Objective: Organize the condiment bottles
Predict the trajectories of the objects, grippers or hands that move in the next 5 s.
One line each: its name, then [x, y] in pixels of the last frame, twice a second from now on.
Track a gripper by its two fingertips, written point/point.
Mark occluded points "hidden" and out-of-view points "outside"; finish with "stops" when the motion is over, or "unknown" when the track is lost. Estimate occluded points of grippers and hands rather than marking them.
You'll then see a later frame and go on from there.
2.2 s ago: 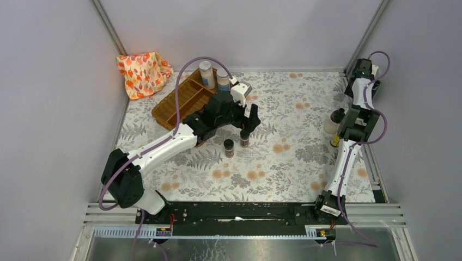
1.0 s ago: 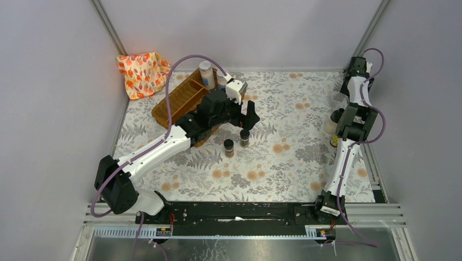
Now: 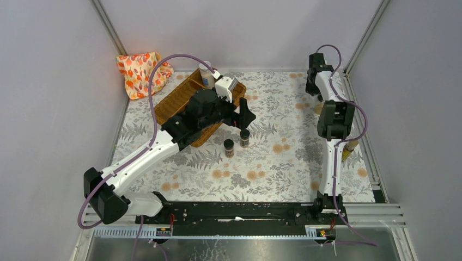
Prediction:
glass spice jar with black lid: [320, 103] [315, 101] [310, 99] [306, 99] [301, 98] [294, 97] [291, 99] [291, 99] [287, 95] [282, 89] [259, 88]
robot's left gripper: [238, 108]/[256, 116] [240, 109]/[258, 117] [236, 109]/[254, 117] [236, 110]/[254, 118] [233, 110]/[251, 117] [230, 112]/[248, 118] [229, 114]/[247, 119] [229, 114]/[247, 119] [227, 114]/[245, 118] [222, 113]/[241, 115] [206, 109]/[226, 105]
robot's right gripper: [312, 94]/[312, 94] [295, 68]/[312, 70] [308, 70]/[327, 76] [302, 81]/[319, 88] [301, 85]/[317, 92] [295, 87]/[310, 94] [287, 93]/[300, 98] [287, 93]/[299, 98] [282, 87]/[296, 88] [274, 83]/[289, 82] [248, 81]/[263, 76]

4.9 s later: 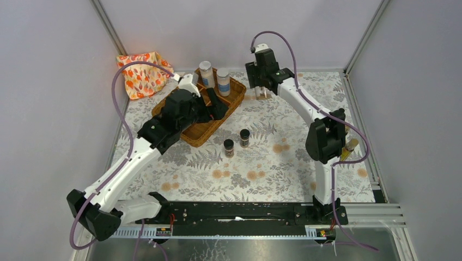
glass spice jar with black lid: [263, 88] [234, 92] [223, 101] [213, 98] [214, 104] [215, 107] [216, 108] [216, 109] [213, 105] [214, 106] [215, 110]
robot's left gripper: [209, 109]/[228, 107] [196, 107]/[213, 98] [192, 110]/[206, 98] [189, 114]/[202, 102] [192, 124]/[204, 113] [195, 130]/[206, 121] [197, 131]/[208, 122] [198, 132]/[209, 122] [198, 131]/[210, 122] [199, 129]/[210, 120] [201, 132]/[212, 124]
robot's right gripper: [252, 81]/[267, 77] [223, 84]/[237, 77] [211, 96]/[223, 88] [199, 93]/[210, 85] [200, 100]/[210, 92] [201, 103]/[212, 95] [202, 104]/[212, 95] [203, 104]/[213, 95] [199, 100]/[209, 91] [200, 100]/[211, 92] [204, 104]/[215, 96]

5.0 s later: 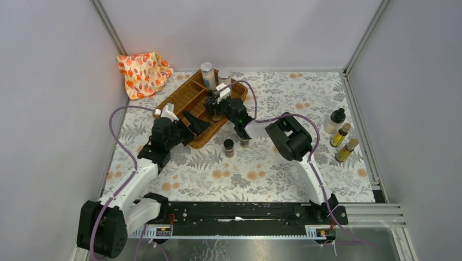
robot's left gripper: [201, 132]/[212, 124] [206, 133]/[218, 124] [206, 122]/[219, 113] [210, 107]/[224, 99] [264, 106]/[281, 108] [282, 109]/[299, 116] [278, 114]/[295, 123] [274, 110]/[291, 120] [271, 111]/[288, 120] stops
robot's right gripper: [204, 104]/[215, 96] [208, 107]/[220, 98] [206, 94]/[222, 84] [244, 62]/[267, 57] [326, 71]/[351, 78] [338, 98]/[360, 109] [341, 107]/[362, 119] [338, 100]/[358, 111] [334, 105]/[353, 116] [330, 110]/[348, 121] [331, 112]/[347, 123]

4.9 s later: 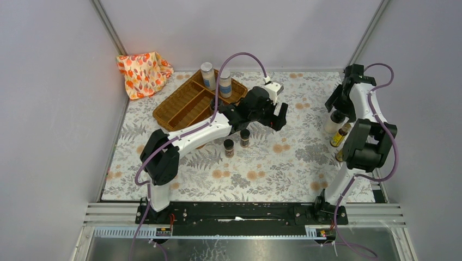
white bottle with black cap: [334, 121] [334, 121] [334, 120] [331, 113] [306, 108] [279, 104] [257, 103] [248, 107] stops
robot's left gripper: [269, 112]/[286, 122] [268, 112]/[286, 121] [268, 112]/[285, 121] [265, 111]/[283, 120] [260, 103]/[279, 112] [234, 95]/[256, 99] [223, 94]/[246, 97] [222, 95]/[244, 98] stops
robot's right gripper: [331, 112]/[347, 123] [333, 115]/[342, 121] [332, 113]/[343, 120] [329, 106]/[340, 114] [308, 96]/[320, 101] [274, 97]/[286, 100] [250, 99]/[261, 101] [242, 105]/[254, 104] [242, 110]/[259, 109] [242, 105]/[260, 103] [267, 82]/[289, 84]

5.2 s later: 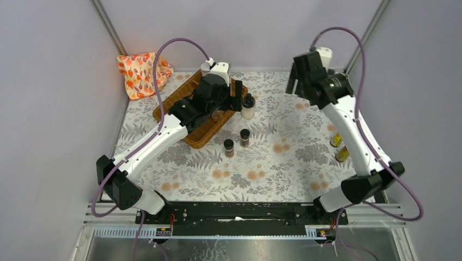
yellow-labelled sauce bottle: [340, 135] [340, 135] [340, 135] [340, 135] [340, 135] [340, 135] [340, 135] [340, 135] [335, 132] [330, 130] [311, 120]
robot's right gripper: [293, 87]/[315, 93] [326, 114]/[344, 125] [339, 118]/[352, 132] [340, 117]/[351, 131] [341, 120]/[350, 132] [340, 124]/[348, 134] [342, 125]/[349, 134] [344, 126]/[348, 132] [342, 125]/[346, 131] [334, 122]/[339, 127] [319, 107]/[325, 111]

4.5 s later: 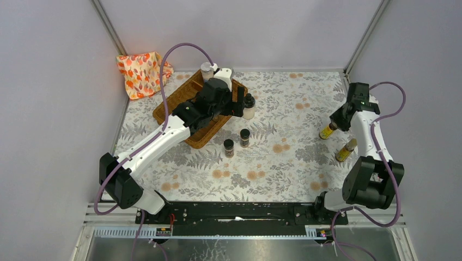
yellow-labelled sauce bottle: [329, 129] [310, 119] [291, 110] [272, 113] [262, 118] stops
robot's left gripper: [222, 102]/[244, 105] [221, 101]/[243, 105] [219, 99]/[241, 101] [215, 96]/[237, 98] [211, 96]/[234, 98] [210, 97]/[233, 98] [210, 97]/[233, 98] [210, 97]/[233, 98] [202, 90]/[227, 91] [212, 95]/[234, 97] [219, 100]/[241, 103]
robot's right gripper: [333, 121]/[338, 127] [317, 106]/[323, 110] [292, 100]/[299, 102] [269, 103]/[275, 104] [259, 111]/[266, 111] [257, 112]/[264, 112] [252, 112]/[269, 112] [254, 102]/[275, 102] [281, 72]/[306, 76] [294, 95]/[319, 99] [331, 107]/[354, 119]

